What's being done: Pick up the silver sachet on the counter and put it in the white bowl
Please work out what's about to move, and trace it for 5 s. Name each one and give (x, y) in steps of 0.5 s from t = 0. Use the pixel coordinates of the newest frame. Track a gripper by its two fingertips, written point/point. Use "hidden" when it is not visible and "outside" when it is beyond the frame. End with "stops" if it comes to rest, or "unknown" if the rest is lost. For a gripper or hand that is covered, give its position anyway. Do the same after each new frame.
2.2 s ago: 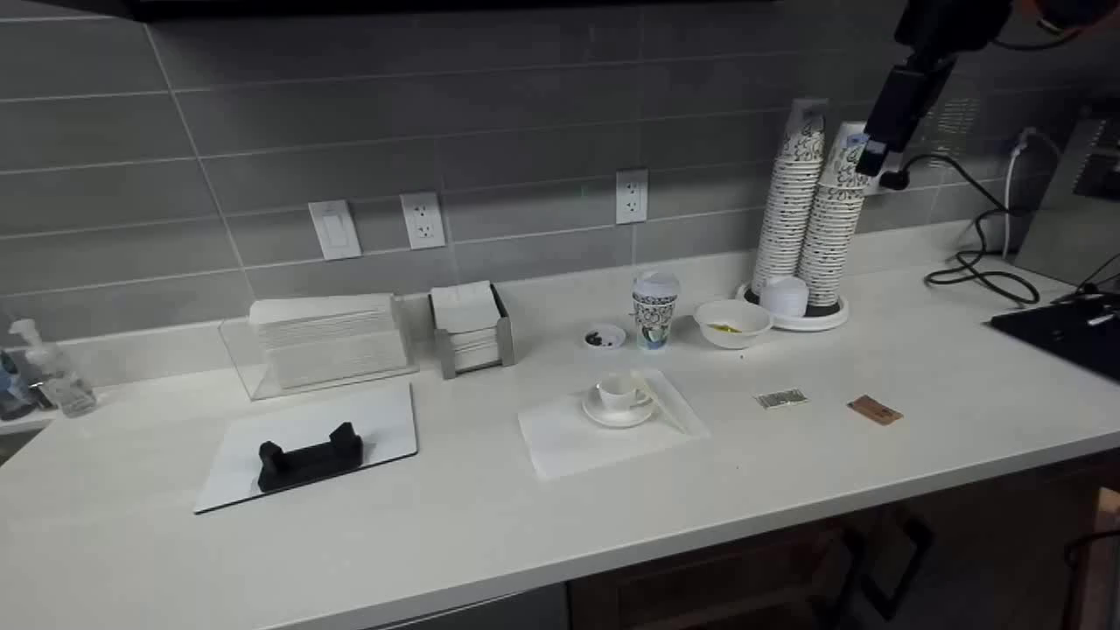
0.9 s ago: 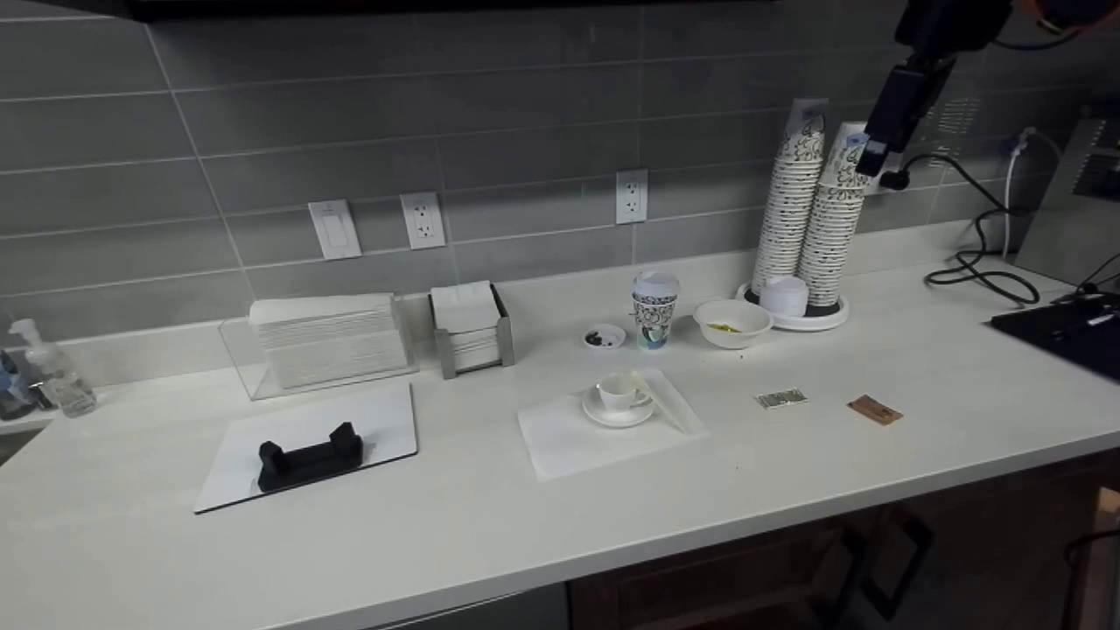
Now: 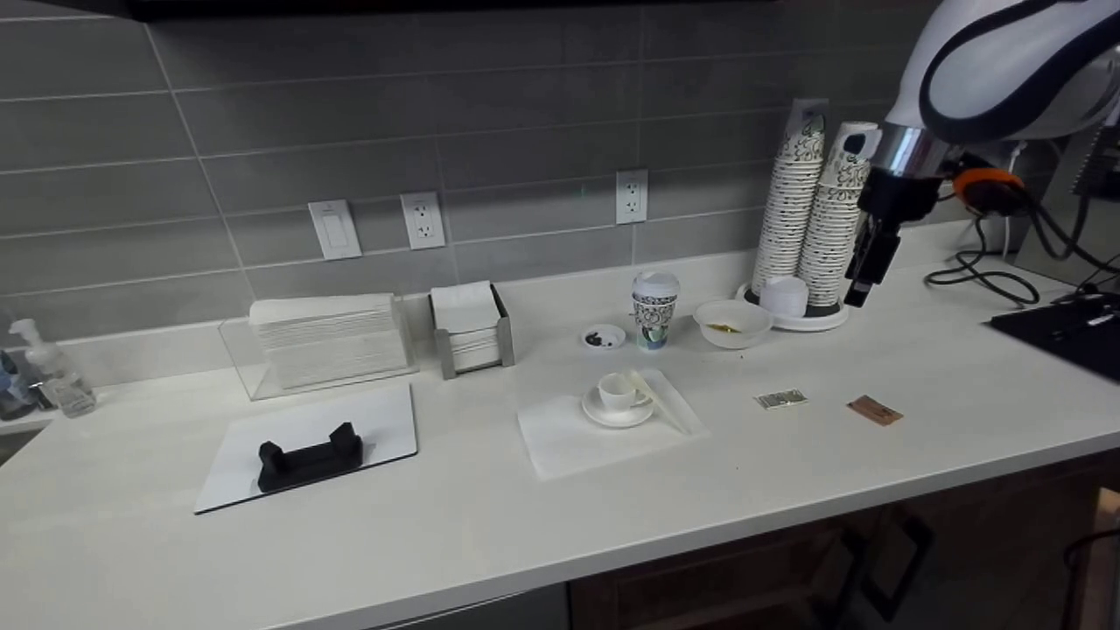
gripper: (854, 278)/(854, 303) (834, 311)/(829, 334) (830, 318)/(828, 343) (817, 350)/(822, 376) (804, 362)/(811, 387) (799, 381)/(805, 402) (797, 389)/(801, 400) (799, 394)/(801, 402) (793, 392)/(797, 404) (789, 384)/(797, 406) (790, 384)/(808, 408)

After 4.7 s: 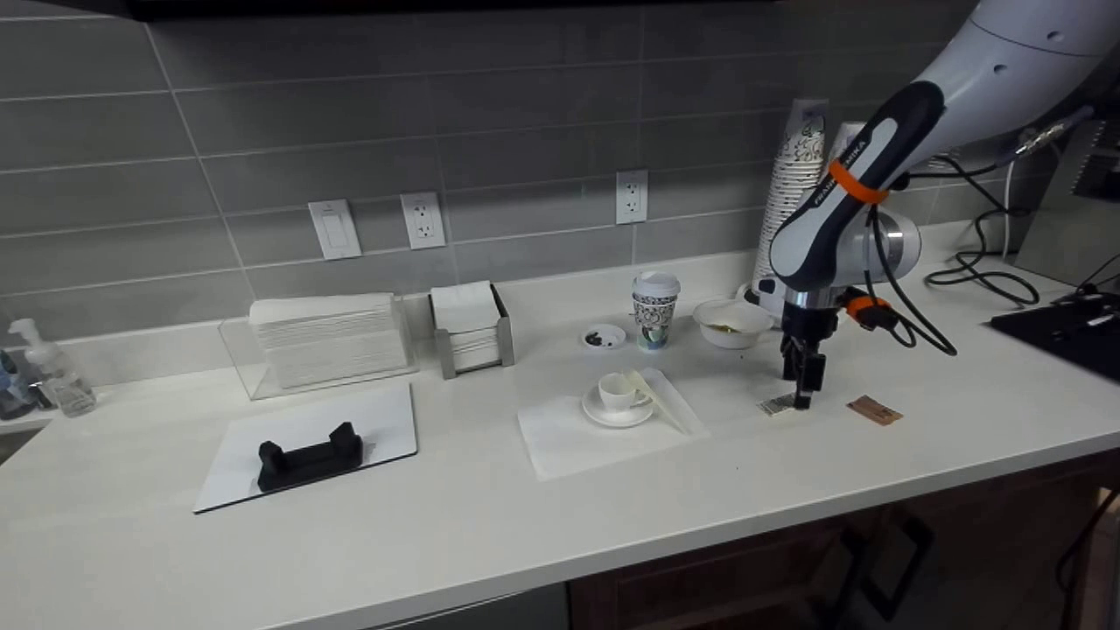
silver sachet: (782, 403) (782, 403) (780, 399) (779, 395) (773, 387) (768, 328) (761, 289) (752, 297) (743, 305) (734, 310) (729, 311)
gripper: (790, 384)/(802, 407) (789, 385)/(807, 410) (788, 393)/(805, 412) (797, 404)/(801, 408) (791, 397)/(792, 397) (784, 345)/(784, 345) (771, 306)/(770, 306) (755, 304)/(754, 304) (751, 314)/(750, 314) (749, 311)/(739, 315) (761, 301)/(730, 313)

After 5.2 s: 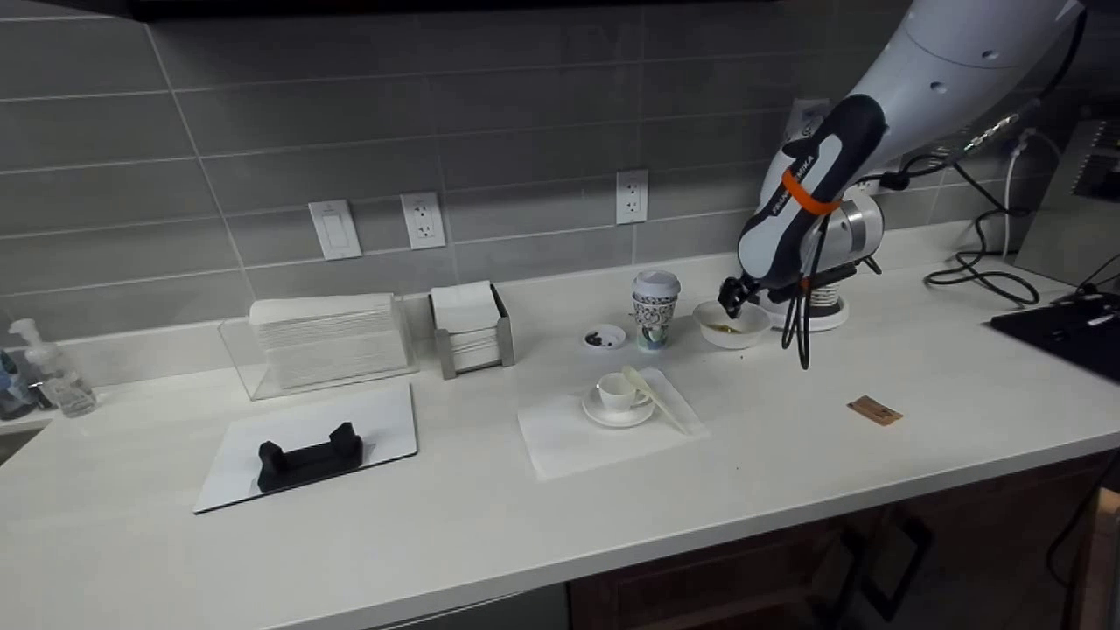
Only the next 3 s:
gripper: (769, 300)/(731, 315) (770, 299)/(732, 313) (765, 299)/(727, 304) (765, 299)/(730, 298) (765, 307)/(731, 304) (797, 299)/(762, 305) (849, 295)/(811, 306)

